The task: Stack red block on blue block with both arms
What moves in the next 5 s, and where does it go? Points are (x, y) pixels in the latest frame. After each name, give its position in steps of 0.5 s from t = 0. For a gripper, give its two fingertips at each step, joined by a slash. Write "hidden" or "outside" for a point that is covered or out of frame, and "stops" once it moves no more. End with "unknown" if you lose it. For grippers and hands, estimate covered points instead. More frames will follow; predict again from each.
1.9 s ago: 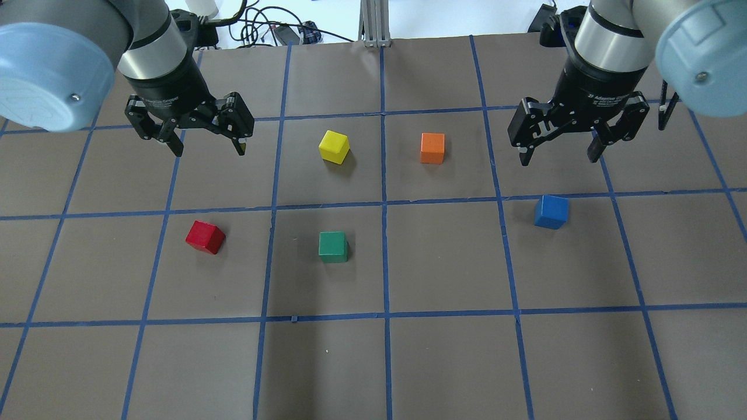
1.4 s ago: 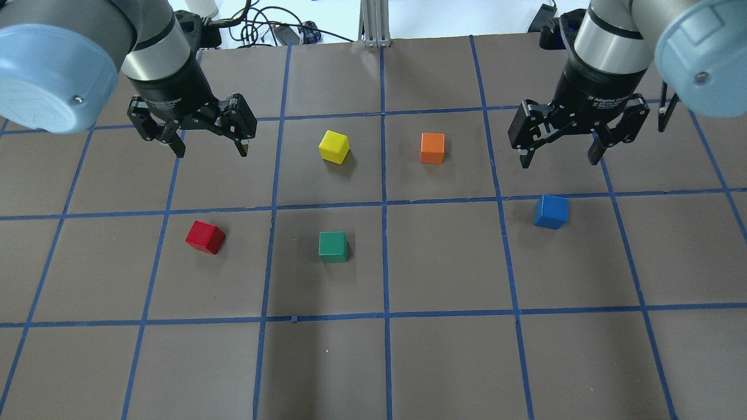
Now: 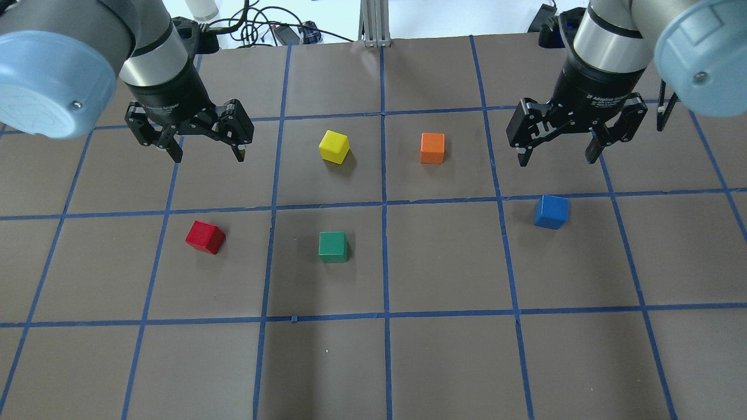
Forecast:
red block: (205, 237) (205, 237) (205, 237) (205, 237) (205, 237) (205, 237) (205, 237) (205, 237) (205, 238) (202, 237) (193, 227)
robot's left gripper: (183, 158)/(240, 157) (184, 158)/(242, 158) (185, 160)/(242, 159) (186, 159)/(244, 159) (185, 162)/(242, 161) (162, 174)/(215, 172) (167, 202)/(213, 205) (166, 226)/(206, 235) (174, 237)/(210, 247) (180, 239)/(215, 249) (181, 235)/(201, 242)

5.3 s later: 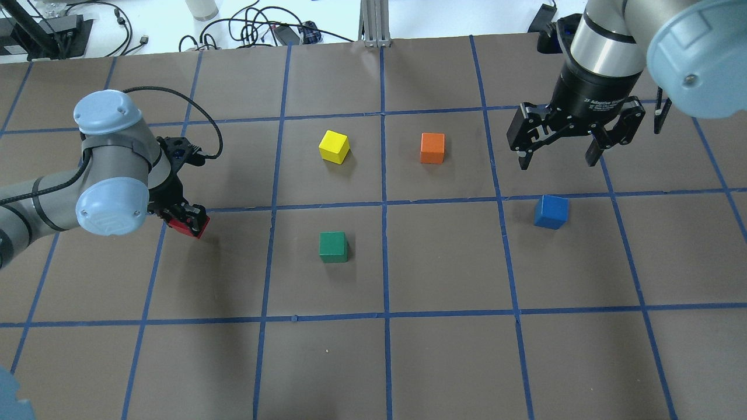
red block: (188, 222) (208, 181) (259, 171) (315, 180) (356, 194) (378, 206) (392, 213) stops
robot's left gripper: (175, 224)/(197, 231) (190, 185)/(214, 191) (246, 177)/(272, 178) (304, 188)/(329, 187) (344, 201)/(369, 199) (366, 213)/(390, 211) (367, 215)/(400, 213) (345, 201)/(389, 199) (290, 171)/(338, 173) (217, 148)/(269, 153) (178, 140)/(229, 144)
robot's right gripper: (525, 165)/(587, 162) (526, 165)/(587, 162) (527, 167)/(588, 164) (526, 167)/(588, 164) (526, 167)/(588, 164) (526, 168)/(588, 165) (526, 167)/(588, 164) (525, 164)/(586, 162) (518, 157)/(579, 158) (496, 152)/(554, 155) (451, 158)/(504, 158)

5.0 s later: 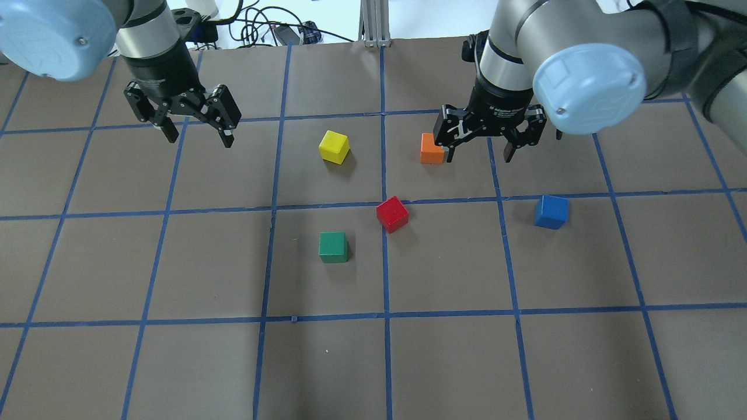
red block: (392, 213) (392, 213) (392, 213) (392, 213) (392, 213) (392, 213) (390, 215) (390, 204) (429, 181) (480, 156) (533, 152)
robot's left gripper: (178, 140)/(229, 144) (164, 136)/(214, 140) (160, 135)/(210, 138) (161, 137)/(211, 139) (161, 137)/(211, 140) (162, 138)/(212, 140) (163, 138)/(213, 141) (163, 138)/(213, 141) (163, 139)/(213, 141) (165, 140)/(215, 141) (169, 142)/(219, 144)
robot's right gripper: (452, 158)/(505, 158) (413, 170)/(461, 165) (390, 182)/(433, 173) (374, 194)/(414, 185) (368, 203)/(407, 193) (370, 215)/(409, 205) (378, 218)/(401, 212) (378, 209)/(401, 204) (403, 187)/(427, 181) (466, 158)/(494, 155) (521, 150)/(550, 149)

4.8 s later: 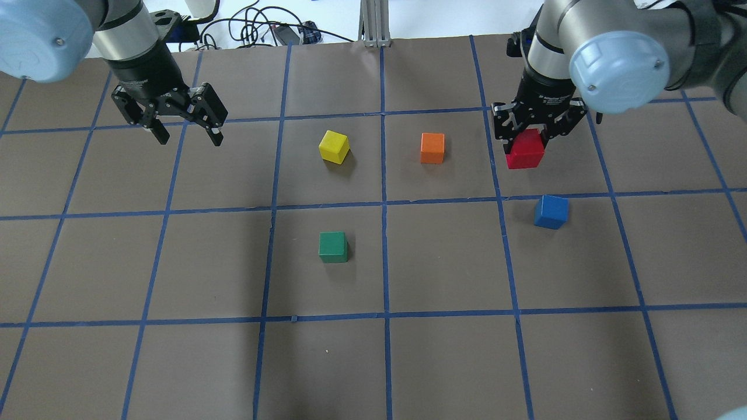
red block: (525, 149) (552, 159) (563, 173) (564, 182) (563, 190) (562, 199) stops
robot's left gripper: (168, 141)/(218, 143) (171, 147)/(221, 147) (173, 149)/(222, 149) (175, 150)/(224, 150) (176, 151)/(226, 151) (177, 151)/(226, 151) (177, 150)/(227, 151) (177, 150)/(227, 150) (180, 148)/(231, 146) (207, 148)/(260, 145) (213, 151)/(265, 148)
robot's right gripper: (510, 150)/(539, 148) (537, 157)/(566, 157) (551, 171)/(579, 174) (548, 180)/(575, 184) (550, 193)/(577, 196) (549, 197)/(576, 201) (548, 198)/(577, 202) (546, 191)/(591, 196) (559, 165)/(611, 169) (546, 124)/(604, 123) (526, 120)/(588, 118)

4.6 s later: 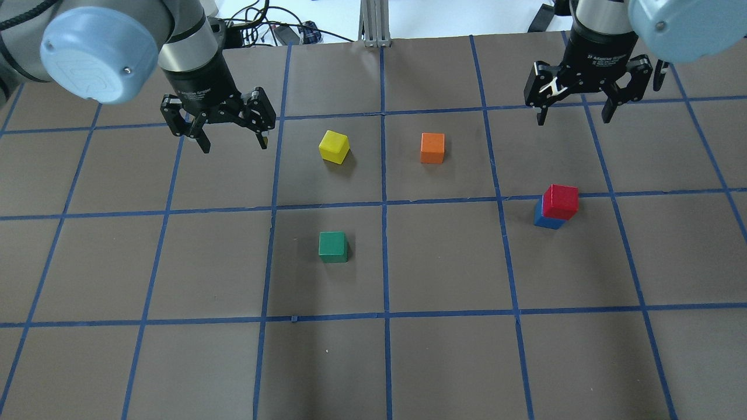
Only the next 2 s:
robot's left gripper: (210, 149)/(262, 146) (212, 151)/(264, 148) (201, 153)/(256, 152) (188, 147)/(247, 145) (185, 142)/(244, 139)
robot's right gripper: (543, 121)/(603, 119) (523, 120)/(585, 119) (509, 134)/(570, 134) stops

